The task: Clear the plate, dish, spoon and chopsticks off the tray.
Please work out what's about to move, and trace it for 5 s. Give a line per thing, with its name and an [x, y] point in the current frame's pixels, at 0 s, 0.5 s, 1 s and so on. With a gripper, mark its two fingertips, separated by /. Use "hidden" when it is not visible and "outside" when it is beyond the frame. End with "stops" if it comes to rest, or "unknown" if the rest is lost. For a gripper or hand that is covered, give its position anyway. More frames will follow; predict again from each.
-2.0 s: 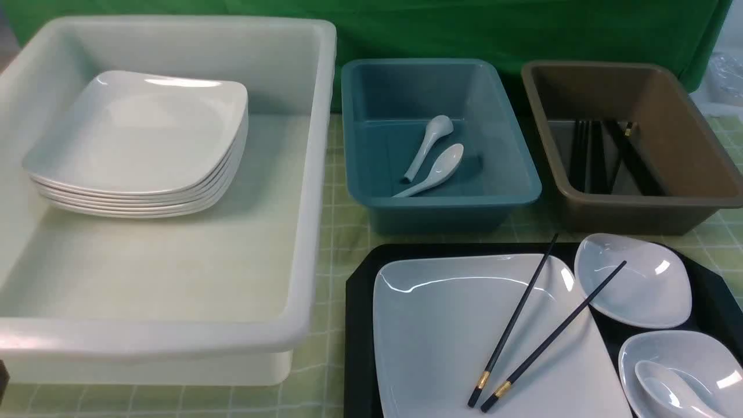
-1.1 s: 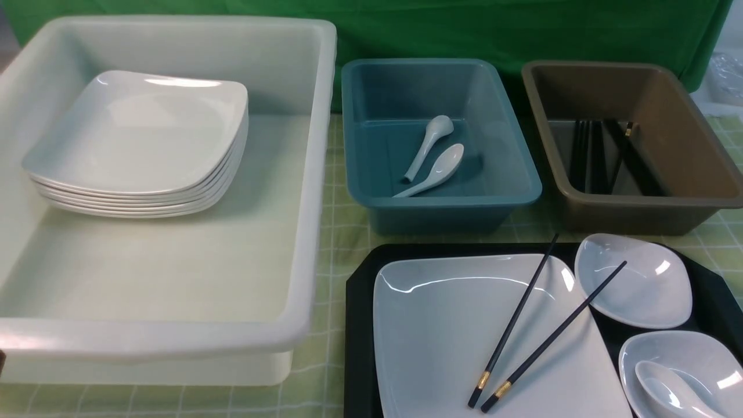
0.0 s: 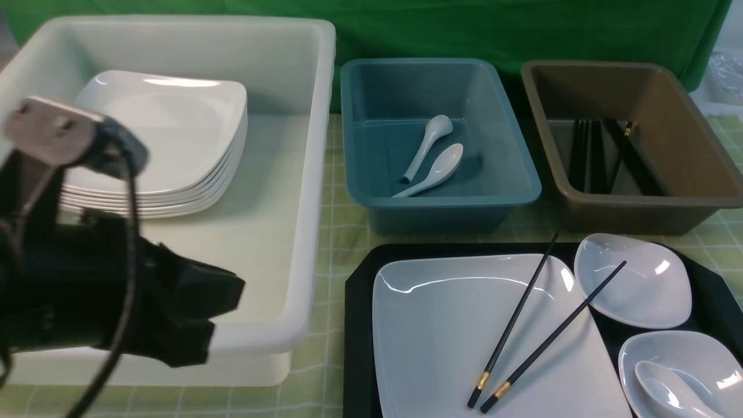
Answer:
black chopstick with gold band: [513, 322] [513, 322] [513, 322] [513, 322] [532, 334] [616, 149] [645, 73] [622, 108] [599, 157] stops
black chopstick with gold band: [553, 337] [553, 337] [553, 337] [553, 337] [539, 334] [627, 149] [653, 74] [630, 109] [613, 158] stops
robot's left gripper: [248, 315]/[249, 316] [426, 382]/[427, 383] [512, 355]/[543, 387] [499, 357]/[540, 397] [514, 375]/[522, 382] [617, 206]/[627, 212] [661, 83]/[671, 85] [631, 127]/[647, 131] [608, 137]/[654, 150] outside [324, 245]/[324, 245]

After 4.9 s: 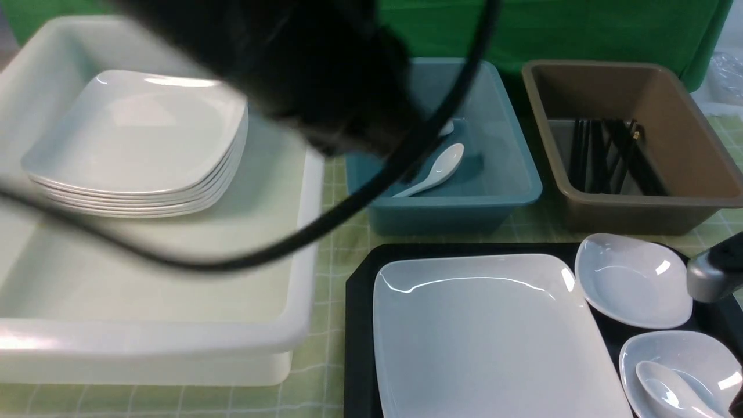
white ceramic spoon: [678, 394] [678, 394] [678, 394] [627, 296] [576, 198] [486, 100] [403, 140] [401, 146] stops
small white dish: [685, 381] [685, 381] [685, 381] [685, 381] [685, 381] [685, 381] [685, 381] [685, 381] [685, 381] [668, 336] [561, 299]
robot's left gripper: [390, 177]/[390, 178] [191, 401]/[191, 402] [188, 401]/[188, 401] [190, 392]/[191, 393] [196, 371]/[196, 372] [200, 243]/[200, 243] [200, 281]/[200, 281] [200, 280]/[200, 281] [200, 279]/[200, 279] [200, 281]/[200, 282] outside
robot's right gripper: outside outside outside outside/[729, 412] [699, 381]/[730, 371] [466, 75]/[492, 75] [543, 166]/[579, 154] outside outside outside [345, 202]/[351, 194]

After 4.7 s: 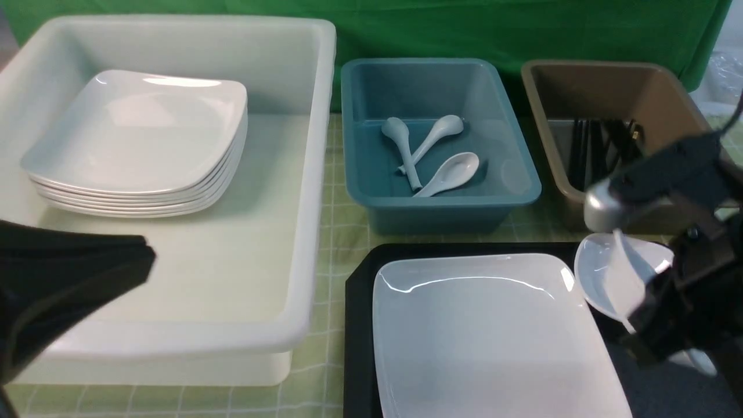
small white dish: [657, 305] [496, 295] [335, 285] [204, 275] [198, 269] [211, 269] [211, 272] [212, 267] [212, 266] [208, 265] [205, 267]
small white dish: [634, 281] [634, 281] [634, 281] [634, 281] [634, 281] [634, 281] [634, 281] [636, 279] [644, 243] [626, 173] [479, 136]
robot's left gripper: [148, 289]/[149, 289] outside outside outside outside [7, 317]/[7, 318] [183, 352]/[183, 353] [198, 356]/[198, 356] [195, 352]/[195, 353] [65, 298]/[65, 298] outside
robot's right gripper: [659, 337]/[665, 332] [192, 229]/[197, 221] [224, 277]/[227, 270] [228, 297]/[242, 261] [444, 208]/[459, 186] [652, 360]/[682, 329] [649, 352]/[671, 314] [627, 335]/[639, 301] [672, 300]/[675, 295] [554, 206]/[559, 199] [538, 182]/[544, 175]

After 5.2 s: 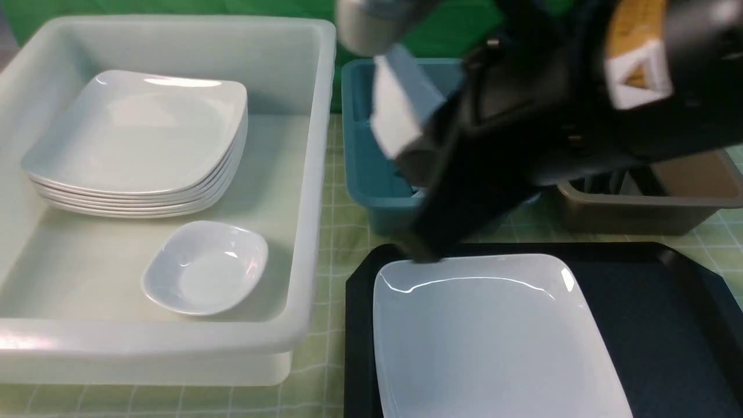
small white dish: [420, 122] [322, 175] [223, 227] [208, 247] stops
large white square plate: [493, 351] [493, 351] [493, 351] [493, 351] [493, 351] [493, 351] [493, 351] [493, 351] [507, 354] [551, 346] [377, 52]
robot's left gripper: outside outside outside outside [111, 380]/[111, 380] outside outside outside outside outside [337, 139]/[339, 144]
robot's right gripper: [393, 165]/[399, 159] [166, 210]/[170, 205] [178, 251]/[184, 242] [209, 270]/[234, 227] [395, 149]/[411, 133] outside outside outside outside outside outside

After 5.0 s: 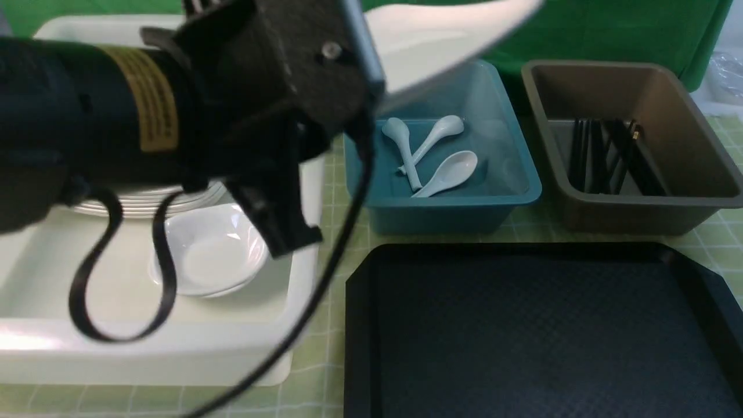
large white square plate: [377, 52] [270, 87] [163, 121] [139, 129] stops
robot's left gripper: [337, 139]/[339, 144] [180, 154]/[181, 157] [184, 172]/[186, 175] [172, 164]/[190, 183] [229, 135]/[275, 166] [228, 158]/[229, 159] [243, 288]/[244, 289] [246, 367]/[247, 368] [245, 377]/[246, 378] stops

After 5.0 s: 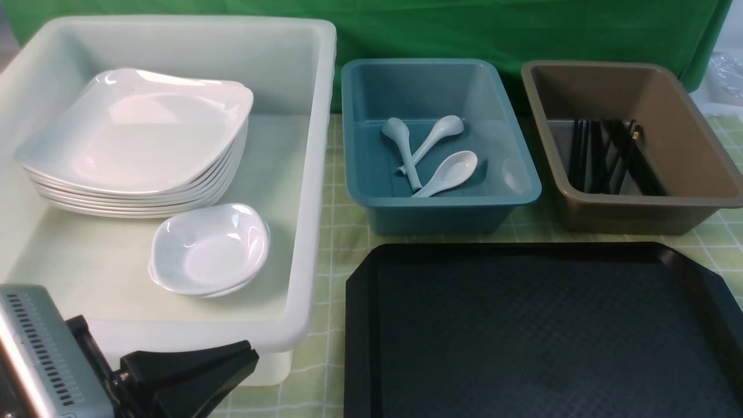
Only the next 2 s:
robot's left gripper: [245, 377]/[246, 378] [100, 289]/[101, 290] outside stops

